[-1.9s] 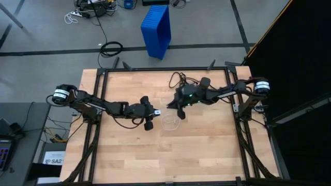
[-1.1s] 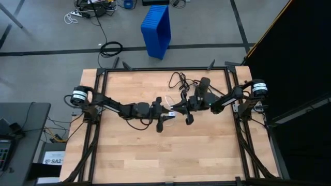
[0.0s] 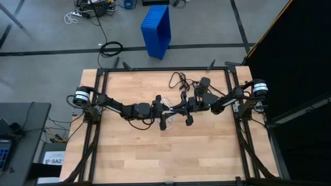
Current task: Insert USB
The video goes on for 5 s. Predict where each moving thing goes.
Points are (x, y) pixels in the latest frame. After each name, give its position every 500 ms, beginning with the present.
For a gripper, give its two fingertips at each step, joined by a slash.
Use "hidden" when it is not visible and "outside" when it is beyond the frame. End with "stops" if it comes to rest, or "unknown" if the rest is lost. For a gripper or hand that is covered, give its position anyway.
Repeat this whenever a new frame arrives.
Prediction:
robot's left gripper: (176, 108)/(176, 111) (175, 109)/(176, 112) (174, 109)/(175, 111) (170, 109)/(171, 111) (170, 111)/(170, 113) stops
robot's right gripper: (170, 110)/(170, 110) (170, 110)/(170, 110) (170, 111)/(170, 111) (170, 112)/(170, 112) (171, 114)/(171, 114) (172, 114)/(171, 110) (166, 117)/(165, 112) (167, 117)/(166, 112) (167, 118)/(165, 113) (167, 117)/(166, 114) (174, 115)/(174, 112)

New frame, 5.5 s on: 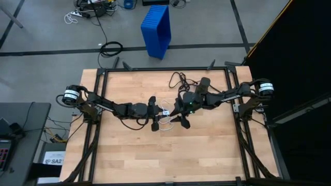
robot's right gripper: (170, 121)/(169, 117) (169, 119)/(168, 116) (168, 118)/(168, 116) (168, 117)/(167, 116) (168, 116)/(168, 116) (168, 112)/(168, 112) (170, 112)/(170, 112) (169, 113)/(169, 113) stops

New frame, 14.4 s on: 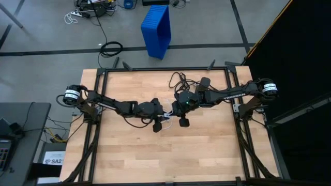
white USB charger: (167, 115) (166, 115) (166, 115) hidden hidden hidden hidden (138, 117) hidden hidden hidden
white USB cable: (165, 117) (165, 117) (165, 117) (165, 117) (164, 117) (164, 117) (164, 117) (165, 116) (166, 112) stops
robot's left gripper: (169, 114)/(169, 117) (167, 114)/(167, 117) (167, 114)/(167, 116) (166, 113)/(167, 116) (154, 114)/(154, 116) (139, 116)/(139, 118) (140, 112)/(141, 117) (162, 105)/(163, 110) (167, 99)/(169, 104) stops
robot's right gripper: (170, 115)/(170, 115) (171, 116)/(171, 115) (170, 115)/(170, 115) (172, 114)/(172, 114) (175, 112)/(175, 112) (173, 112)/(173, 112) (173, 112)/(173, 112) (168, 111)/(168, 111) (169, 101)/(169, 101) stops

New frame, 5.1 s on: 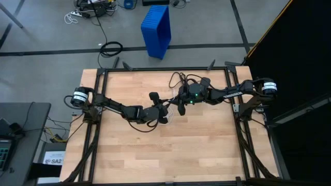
robot's left gripper: (169, 99)/(170, 103) (168, 100)/(169, 101) (169, 101)/(169, 101) (169, 103)/(169, 103) (167, 110)/(167, 110) (167, 112)/(167, 112) (167, 111)/(167, 111) (167, 111)/(167, 111) (166, 104)/(167, 106) (164, 99)/(165, 104) (166, 103)/(167, 109)
robot's right gripper: (169, 101)/(169, 101) (169, 102)/(169, 102) (169, 104)/(169, 103) (171, 109)/(170, 102) (172, 112)/(170, 105) (169, 113)/(168, 106) (168, 110)/(168, 109) (168, 109)/(168, 109) (167, 104)/(167, 104) (167, 100)/(167, 100) (167, 106)/(167, 106)

